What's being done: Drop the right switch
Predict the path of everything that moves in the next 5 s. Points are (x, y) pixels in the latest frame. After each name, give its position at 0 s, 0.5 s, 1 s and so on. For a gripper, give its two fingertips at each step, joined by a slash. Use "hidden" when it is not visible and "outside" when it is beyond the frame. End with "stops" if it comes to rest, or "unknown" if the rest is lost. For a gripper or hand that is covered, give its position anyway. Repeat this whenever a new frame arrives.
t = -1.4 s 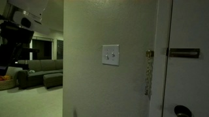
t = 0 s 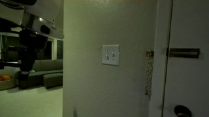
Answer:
black robot gripper: (22, 83)/(27, 73) (56, 78)/(51, 71) (68, 75)/(62, 70) (76, 73)/(69, 69) (88, 70)/(78, 66) (101, 64)/(90, 62) (107, 59)/(98, 58) (111, 54)/(105, 54) (110, 51)/(109, 51) (112, 53)/(110, 53) (111, 56)/(110, 56)

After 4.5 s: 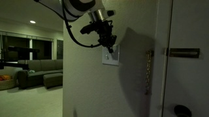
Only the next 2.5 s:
black robot gripper: (112, 53)/(110, 53) (111, 56)/(110, 56) (111, 59)/(109, 59) (107, 62)/(104, 62) (97, 72)/(89, 70) (90, 77)/(78, 74)

